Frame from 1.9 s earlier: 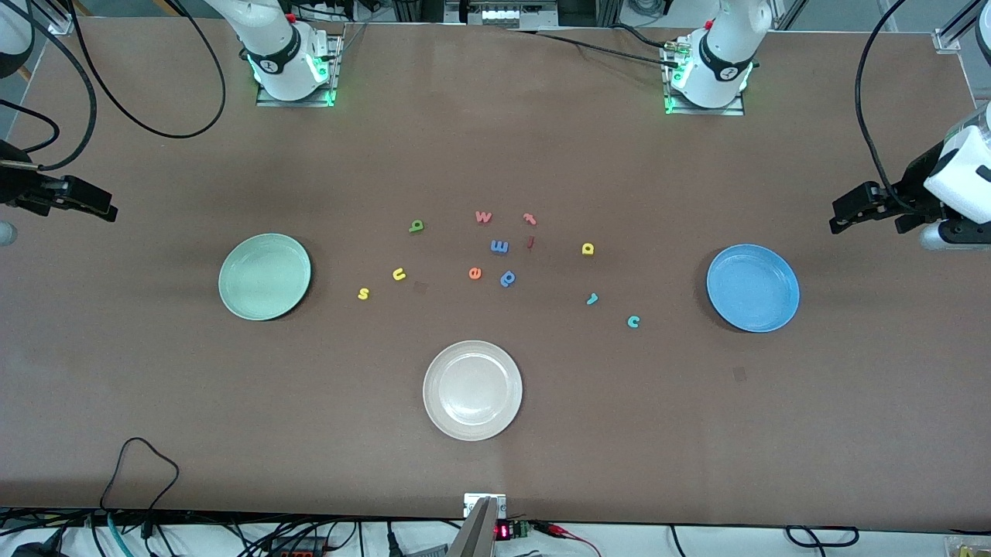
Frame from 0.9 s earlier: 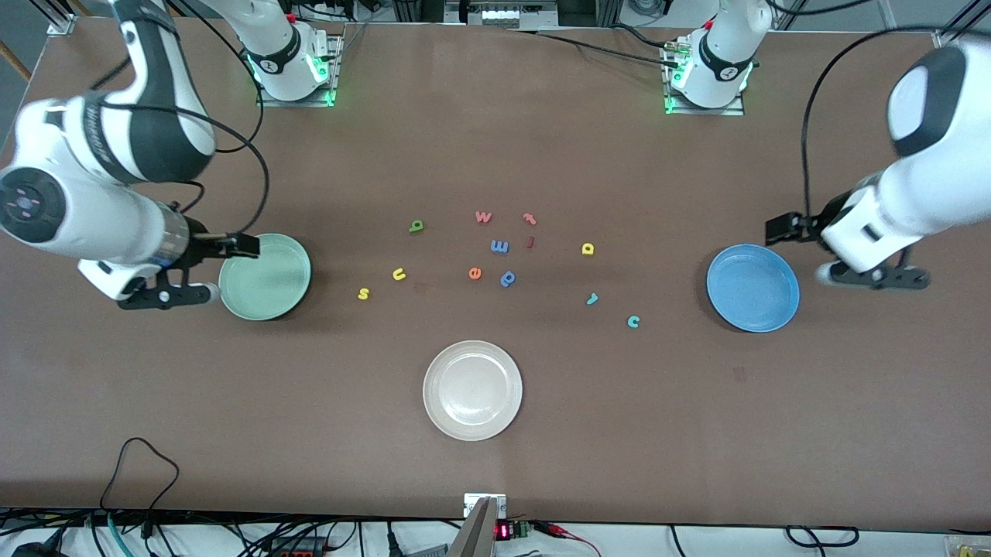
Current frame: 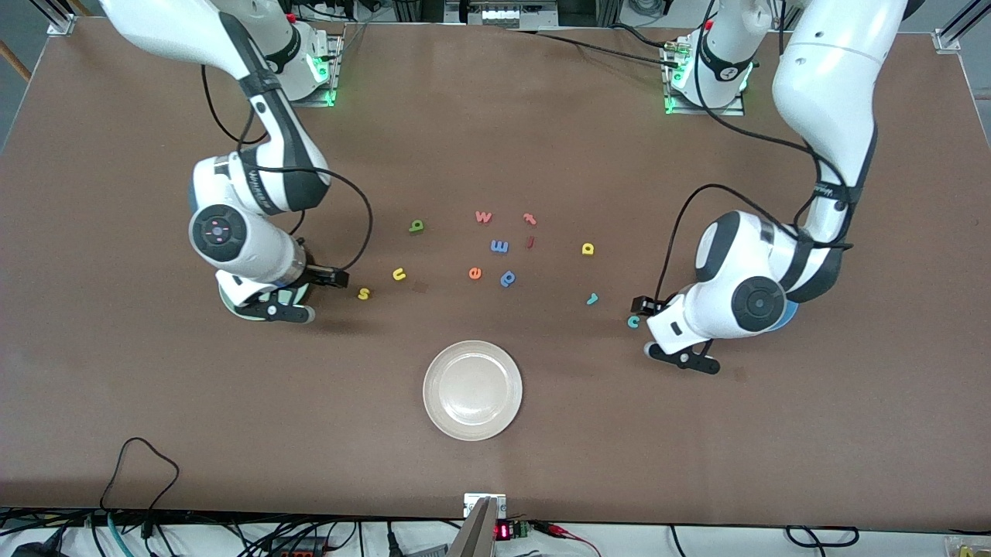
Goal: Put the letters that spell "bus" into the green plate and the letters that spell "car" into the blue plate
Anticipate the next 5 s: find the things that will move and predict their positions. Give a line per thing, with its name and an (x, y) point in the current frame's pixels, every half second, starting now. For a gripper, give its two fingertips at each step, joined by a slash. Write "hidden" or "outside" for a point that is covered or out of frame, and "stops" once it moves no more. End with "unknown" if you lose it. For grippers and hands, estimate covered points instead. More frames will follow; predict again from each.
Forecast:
teal letter c: (633, 322) hidden hidden hidden hidden hidden hidden hidden hidden hidden (749, 288)
robot's left gripper: (638, 311)/(674, 321) (620, 320)/(652, 328) (621, 321)/(647, 327) (623, 322)/(644, 327) (625, 322)/(639, 326) (627, 323)/(638, 326) (717, 318)/(730, 319) (755, 292)/(766, 292) (738, 289)/(762, 291) (699, 302)/(724, 307) (600, 298)/(620, 304)
robot's right gripper: (295, 278)/(338, 284) (328, 286)/(363, 291) (344, 289)/(366, 292) (349, 294)/(371, 296) (352, 297)/(373, 299) (353, 297)/(374, 300) (360, 298)/(369, 299) (347, 301)/(356, 302) (264, 290)/(274, 291) (251, 282)/(264, 283) (260, 280)/(300, 283)

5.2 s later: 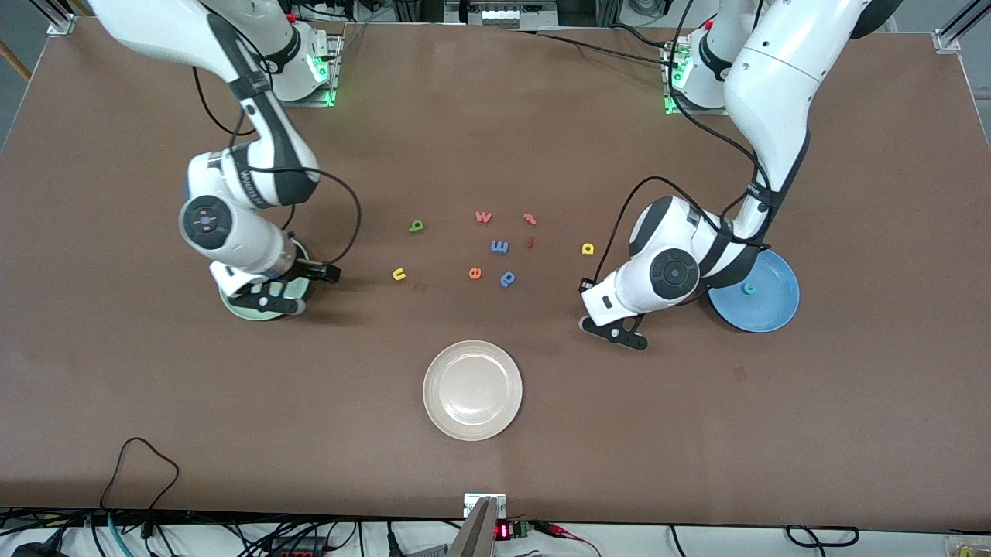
robot's left gripper: (589, 298)/(606, 305) (584, 297)/(601, 304) (579, 299)/(596, 306) (587, 303)/(591, 305) (655, 319)/(660, 320) (747, 299)/(752, 300) (733, 288)/(737, 289) (725, 290)/(744, 293) (662, 281)/(681, 286) (578, 244)/(602, 255) (577, 245)/(600, 255)
robot's right gripper: (291, 274)/(331, 280) (356, 271)/(378, 275) (377, 274)/(399, 276) (386, 275)/(407, 275) (387, 276)/(408, 276) (391, 277)/(403, 276) (348, 285)/(360, 286) (277, 276)/(289, 276) (261, 273)/(283, 273) (285, 268)/(326, 267) (344, 252)/(381, 249)

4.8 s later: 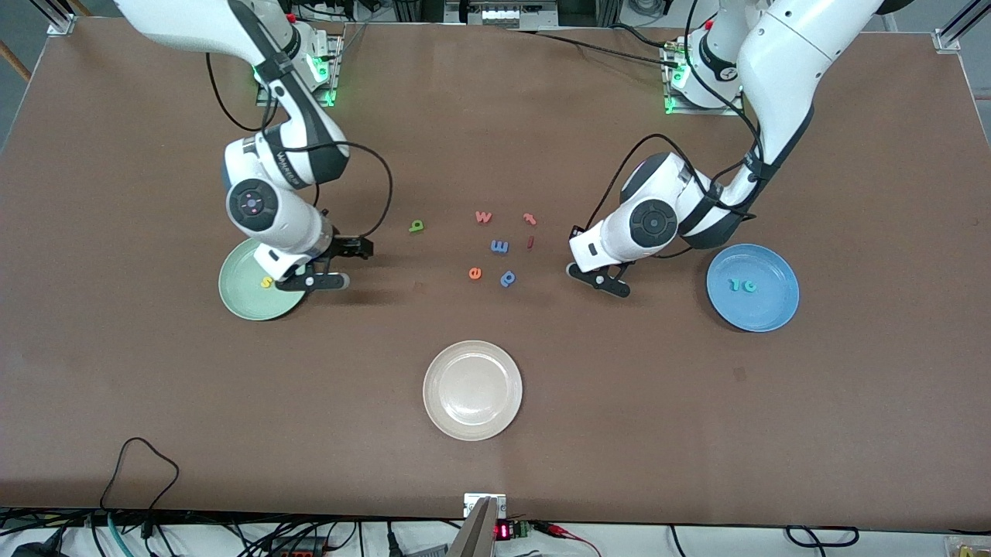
robot's left gripper: (577, 245)/(602, 256) (574, 245)/(598, 254) (575, 244)/(598, 253) (577, 247)/(596, 254) (577, 248)/(594, 255) (578, 249)/(589, 253) (620, 266)/(633, 269) (711, 281)/(725, 280) (746, 280)/(759, 279) (759, 287)/(772, 285) (766, 315)/(804, 312)
robot's right gripper: (324, 257)/(364, 256) (374, 247)/(404, 242) (392, 242)/(422, 237) (398, 236)/(426, 231) (402, 232)/(428, 228) (403, 231)/(425, 227) (407, 230)/(422, 228) (407, 231)/(421, 229) (351, 254)/(367, 252) (266, 270)/(281, 269) (254, 271)/(281, 270)

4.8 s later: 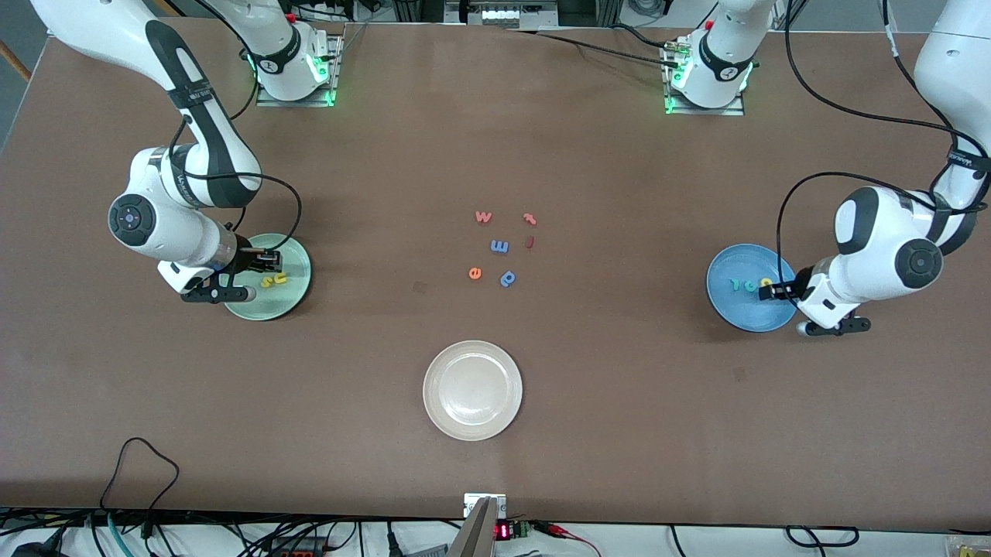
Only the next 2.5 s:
robot's left gripper: (761, 297)/(788, 295) (803, 335)/(852, 332) (832, 333)/(890, 334) (851, 317)/(911, 313) (858, 257)/(922, 254) (838, 213)/(898, 211)
robot's right gripper: (262, 269)/(278, 269) (219, 266)/(261, 265) (108, 230)/(160, 234) (56, 207)/(114, 213) (68, 203)/(124, 209) (76, 205)/(134, 210)

